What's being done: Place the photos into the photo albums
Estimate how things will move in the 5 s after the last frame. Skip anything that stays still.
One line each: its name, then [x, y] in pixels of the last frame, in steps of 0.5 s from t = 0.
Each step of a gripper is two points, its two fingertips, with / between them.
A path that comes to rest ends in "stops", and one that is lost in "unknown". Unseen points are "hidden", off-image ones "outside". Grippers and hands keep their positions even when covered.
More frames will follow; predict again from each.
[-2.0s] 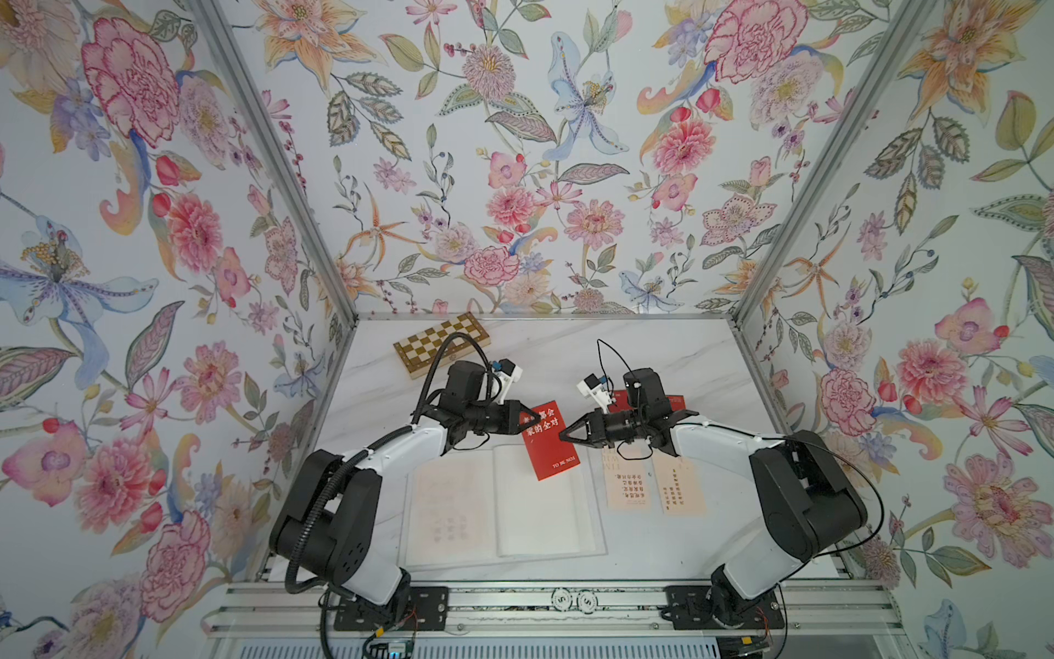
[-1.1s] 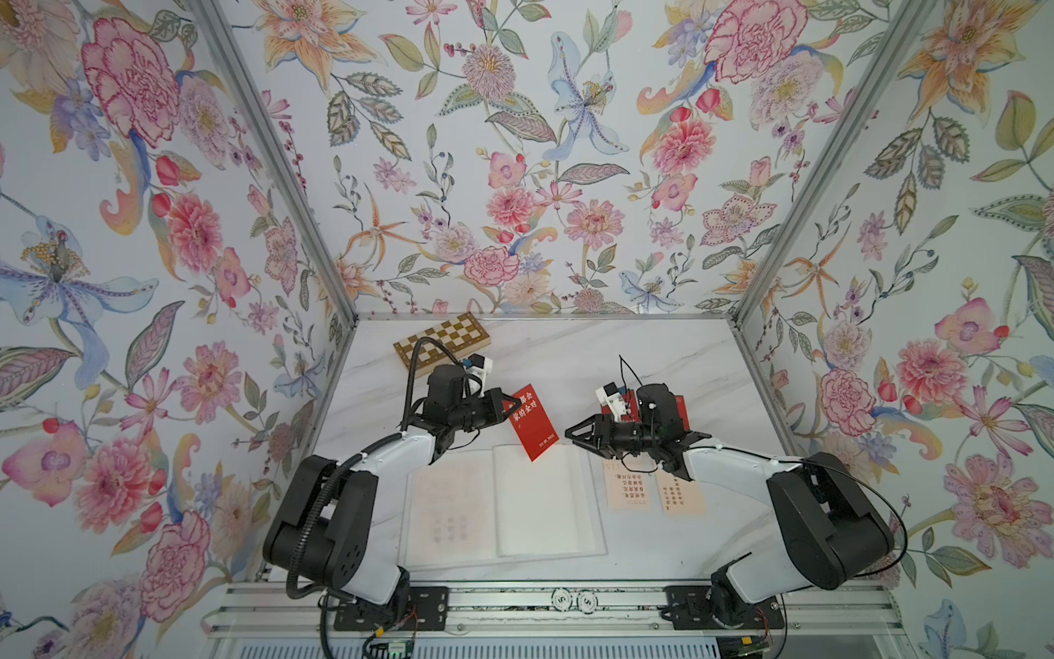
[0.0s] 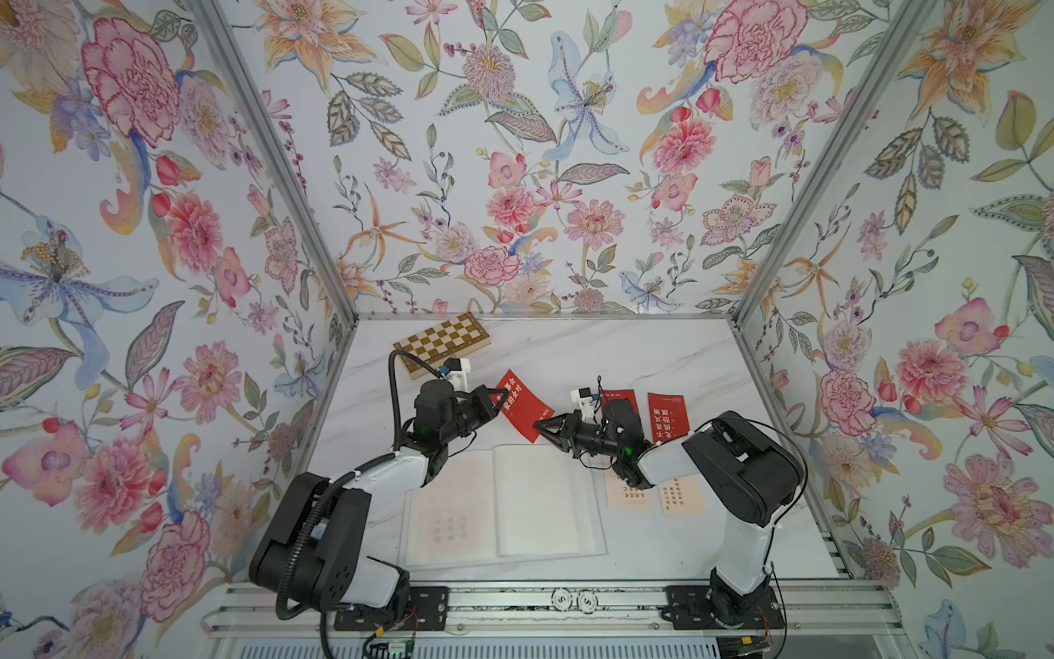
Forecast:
red photo card with white text: [524, 405] [520, 407] [518, 430] [517, 460] [516, 461] [516, 460] [513, 465] [508, 473] [497, 477] [482, 478] [467, 479]
robot's left gripper: [509, 392]/[509, 392] [487, 406]/[503, 398] [439, 429]/[466, 421] [439, 456]/[465, 449] [442, 468]/[467, 461] [435, 474]/[461, 467] [431, 474]/[458, 467] [427, 475]/[454, 468] [419, 474]/[446, 467] [409, 477]/[437, 468] [409, 477]/[436, 467]
robot's right gripper: [535, 425]/[536, 427] [533, 418]/[533, 418] [530, 428]/[530, 428] [526, 465]/[526, 465] [526, 463]/[527, 463] [523, 465]/[524, 465] [527, 471]/[527, 470] [532, 475]/[533, 475] [515, 475]/[515, 475] [492, 477]/[503, 476] [487, 477]/[499, 476]

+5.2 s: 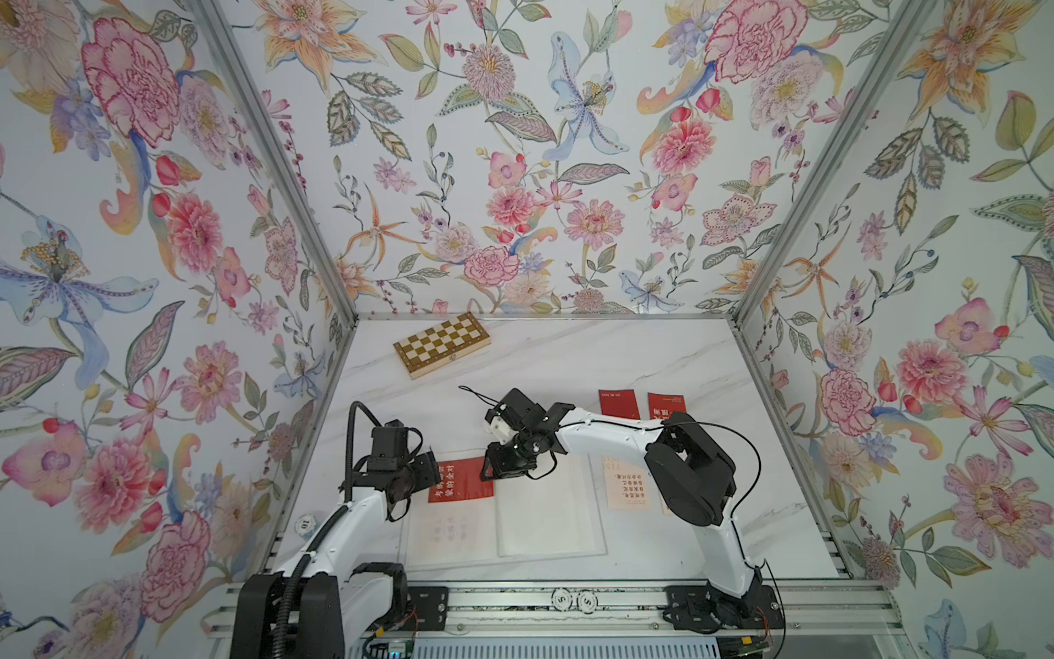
robot's left gripper: [409, 477]/[437, 467] [410, 477]/[437, 467] [431, 452]/[461, 449] [512, 439]/[538, 446] [581, 467]/[595, 472] [604, 471]/[615, 475] [603, 473]/[614, 478] [601, 475]/[613, 479] [602, 470]/[613, 474] stops
robot's right gripper: [481, 479]/[492, 477] [474, 477]/[486, 476] [513, 461]/[529, 460] [592, 460]/[609, 463] [633, 475]/[654, 481] [633, 477]/[650, 482] [631, 477]/[647, 481] [631, 475]/[647, 479] [629, 473]/[646, 476] [627, 472]/[644, 476] [619, 472]/[635, 477]

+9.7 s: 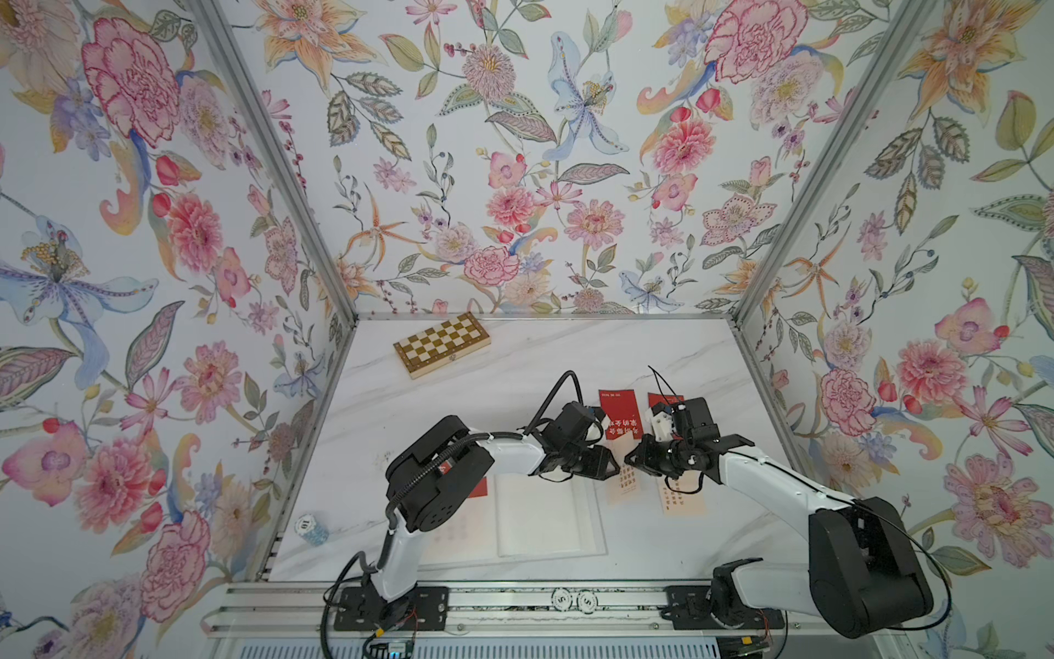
beige photo card with red text: [622, 465] [632, 456] [608, 460] [599, 462] [598, 462] [588, 456] [550, 428] [535, 424] [528, 421] [525, 423] [530, 441]
robot's left gripper: [604, 468]/[618, 470] [584, 448]/[607, 454] [576, 448]/[596, 457] [581, 447]/[593, 452] [585, 444]/[588, 445] [582, 439]/[582, 439] [534, 411]/[535, 411] [516, 411]/[517, 411] [511, 412]/[512, 412] [498, 422]/[507, 417] [456, 440]/[483, 432]
robot's right gripper: [625, 460]/[626, 460] [637, 448]/[637, 449] [613, 451]/[613, 451] [603, 456]/[603, 456] [602, 457]/[603, 457] [598, 454]/[607, 457] [588, 459]/[600, 464] [556, 448]/[567, 456] [533, 429]/[537, 435] [534, 425]/[534, 425] [542, 432]/[542, 432]

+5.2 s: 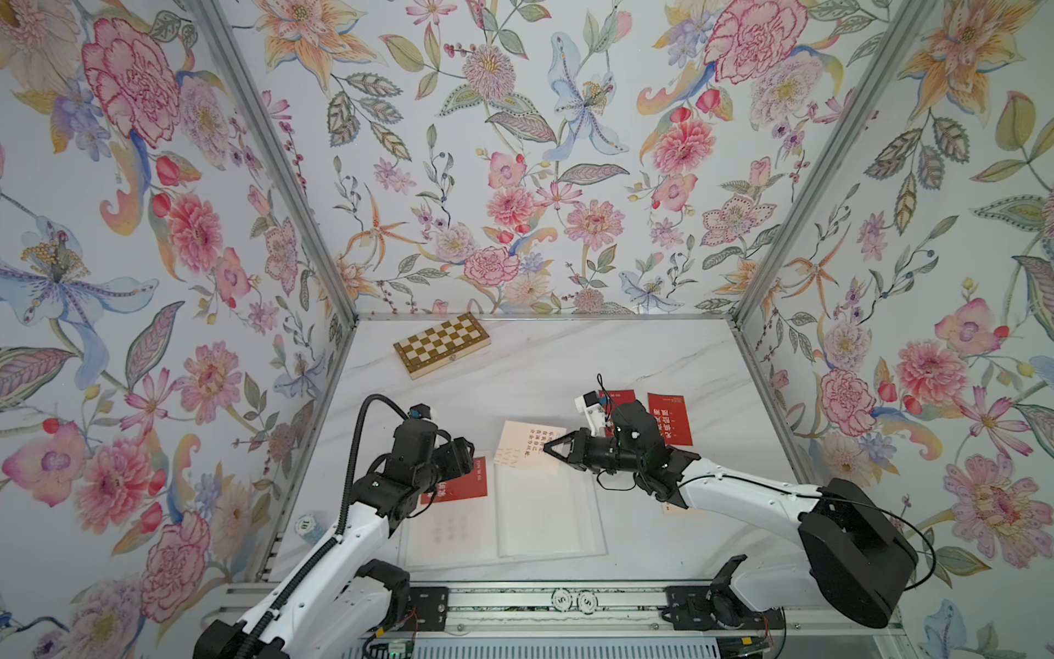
beige photo card with red text: [532, 446] [522, 488] [523, 512] [524, 519] [519, 523] [511, 525] [502, 527] [486, 530] [466, 531] [454, 532] [450, 532]
robot's left gripper: [443, 456]/[473, 447] [418, 482]/[452, 470] [410, 492]/[444, 477] stops
robot's right gripper: [544, 447]/[544, 447] [529, 490]/[530, 490] [526, 505]/[526, 505] [529, 515]/[530, 515] [527, 517]/[528, 517] [519, 518]/[519, 518] [506, 518]/[521, 517] [505, 526]/[517, 524] [485, 526]/[496, 524] [475, 532]/[486, 530] [474, 524]/[492, 522]

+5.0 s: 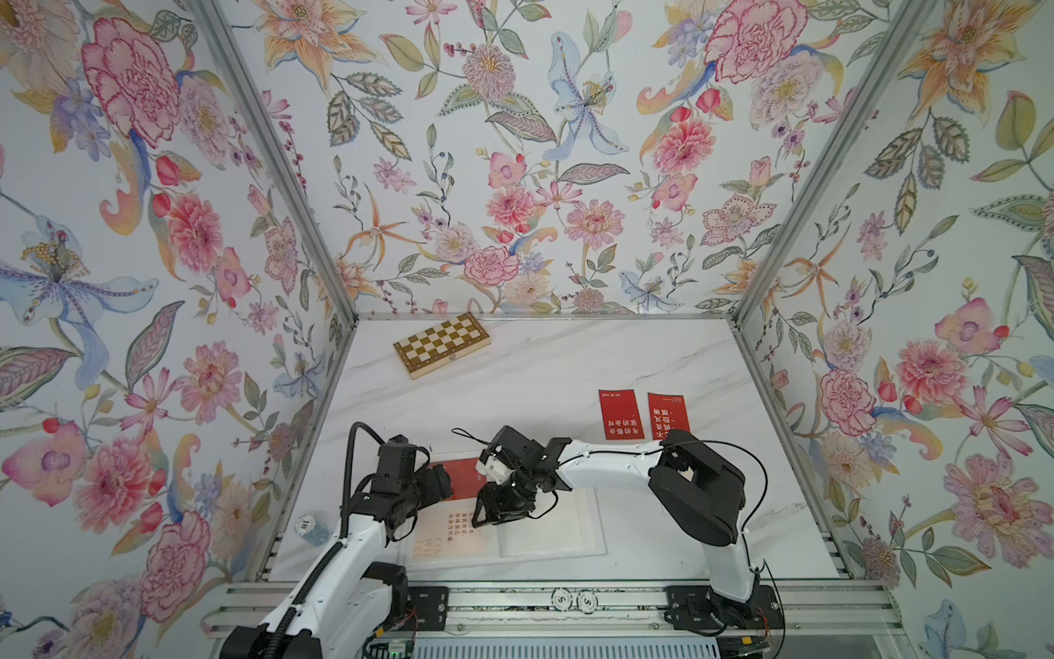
robot's left gripper: [416, 492]/[448, 479] [413, 475]/[447, 463] [459, 443]/[494, 443] [527, 410]/[558, 418] [555, 409]/[581, 416] [582, 404]/[605, 411] [591, 412]/[614, 418] stops
robot's right gripper: [474, 524]/[492, 522] [503, 505]/[520, 504] [550, 458]/[567, 461] [607, 429]/[624, 435] [623, 422]/[640, 428] [633, 411]/[652, 419] [632, 407]/[652, 415] [627, 405]/[646, 412] [617, 410]/[635, 417] stops

